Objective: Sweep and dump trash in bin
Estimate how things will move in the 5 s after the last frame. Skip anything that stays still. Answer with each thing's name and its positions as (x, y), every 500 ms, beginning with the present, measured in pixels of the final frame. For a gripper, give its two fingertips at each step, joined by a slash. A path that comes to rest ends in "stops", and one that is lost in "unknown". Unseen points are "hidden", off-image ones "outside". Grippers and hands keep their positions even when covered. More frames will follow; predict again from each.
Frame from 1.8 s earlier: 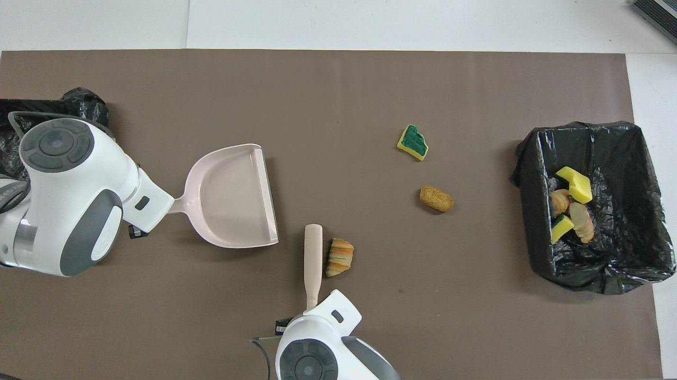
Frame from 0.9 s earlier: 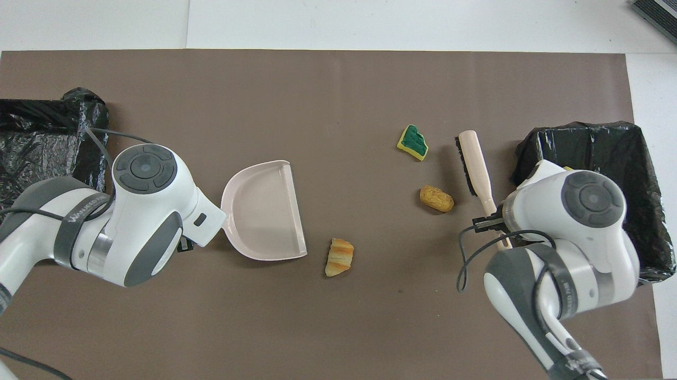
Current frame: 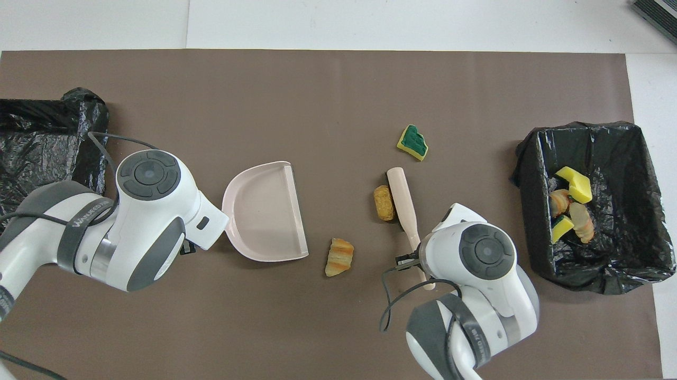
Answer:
beige hand brush: (410, 225) (413, 205) (460, 164) (427, 173) (382, 195) (393, 188) (419, 195) (406, 227) (357, 227) (310, 232) (343, 237)
green and yellow sponge piece: (413, 142) (413, 142) (413, 142) (387, 157) (344, 180) (340, 183) (340, 183) (337, 180) (321, 174) (290, 171) (289, 177)
golden brown nugget: (384, 203) (370, 206) (370, 206) (369, 207) (366, 209) (365, 210) (365, 210) (360, 209) (330, 211) (272, 222) (273, 223)
robot's right gripper: (424, 254)/(414, 257) (420, 241)/(409, 243) (486, 188)/(475, 192) (446, 193)/(437, 199) (400, 214)/(392, 221) (438, 199)/(430, 205) (455, 232)/(444, 235) (413, 261)/(402, 262) (345, 256)/(334, 258) (303, 267)/(292, 268) (356, 269)/(344, 270)

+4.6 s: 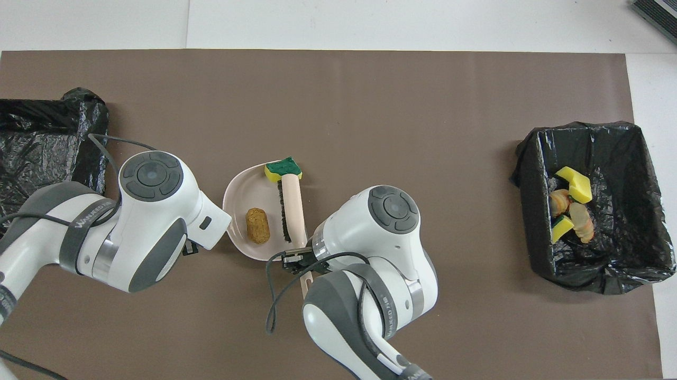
pale pink dustpan: (259, 213) (259, 213) (259, 213) (259, 213) (259, 213) (259, 213) (256, 207) (252, 197) (252, 196) (252, 196) (241, 179)
beige hand brush: (298, 233) (358, 239) (364, 265) (349, 296) (322, 267) (300, 256) (307, 233) (343, 213) (293, 220) (285, 222) (325, 214)
green and yellow sponge piece: (282, 170) (291, 179) (291, 179) (291, 179) (291, 179) (291, 179) (289, 174) (286, 165) (274, 167) (272, 169) (260, 152)
golden brown nugget: (257, 225) (278, 223) (283, 223) (286, 223) (279, 222) (254, 218) (239, 213) (236, 204) (236, 204) (236, 204) (225, 188)
striped croissant piece: hidden (340, 257) (340, 257) (332, 251) (309, 238) (279, 225) (262, 217) (260, 207) (259, 206) (258, 206) (250, 189)
robot's right gripper: (306, 268)/(295, 269) (371, 276)/(360, 277) (387, 325)/(375, 323) (344, 335)/(334, 331) (326, 293)/(315, 292) (288, 286)/(277, 286) (336, 265)/(325, 266) (360, 239)/(349, 242) (318, 245)/(308, 250) (304, 254)/(294, 258) (351, 244)/(339, 247)

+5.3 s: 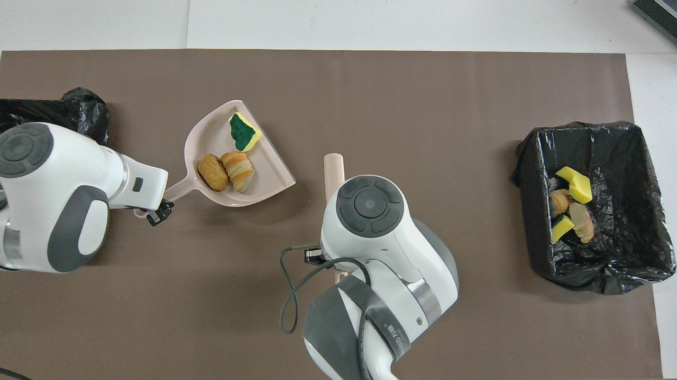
pale pink dustpan: (228, 161) (144, 165) (61, 183) (0, 194) (0, 185) hidden hidden hidden (0, 134) (2, 112) (66, 106)
beige hand brush: (337, 221) (306, 276) (300, 297) (295, 312) stops
green and yellow sponge piece: (244, 132) (171, 138) (80, 160) (8, 174) (0, 169) (14, 167) (41, 162) (55, 159) stops
golden brown nugget: (213, 172) (126, 175) hidden hidden hidden hidden hidden (2, 171) stops
striped croissant piece: (238, 171) (154, 179) (66, 199) (0, 213) hidden (24, 209) stops
robot's left gripper: (165, 201)/(158, 190) (63, 202)/(60, 187) outside outside outside outside outside outside outside outside outside
robot's right gripper: (346, 263)/(333, 264) (316, 315)/(304, 316) (306, 352)/(295, 352) (306, 341)/(278, 342) (346, 276)/(302, 281) (430, 221)/(383, 228) (506, 190)/(458, 192) (616, 161)/(564, 157) outside/(620, 187) (662, 198)/(604, 193) (668, 189)/(606, 186)

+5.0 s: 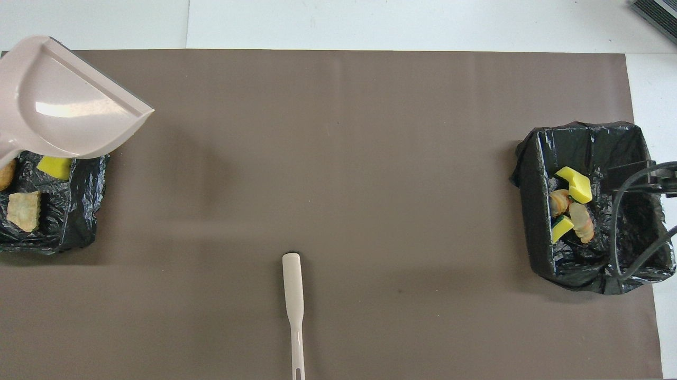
pale pink dustpan: (64, 106) (175, 122) (269, 139) (303, 164) (318, 175) (321, 180) stops
robot's left gripper: outside (146, 205)/(129, 201) (256, 210)/(241, 207) (306, 223)/(293, 223) (315, 235)/(302, 234) (318, 238)/(305, 237) (327, 236)/(293, 234) (278, 195)/(237, 201) (179, 175)/(132, 186) (86, 183)/(29, 191) (61, 191)/outside

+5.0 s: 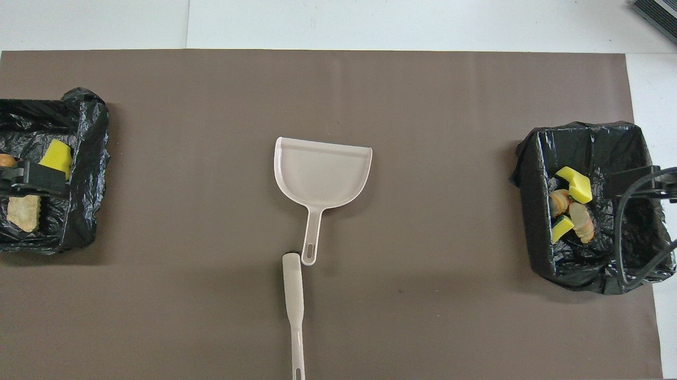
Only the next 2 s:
robot's left gripper: (62, 192)/outside (56, 175)/outside stops

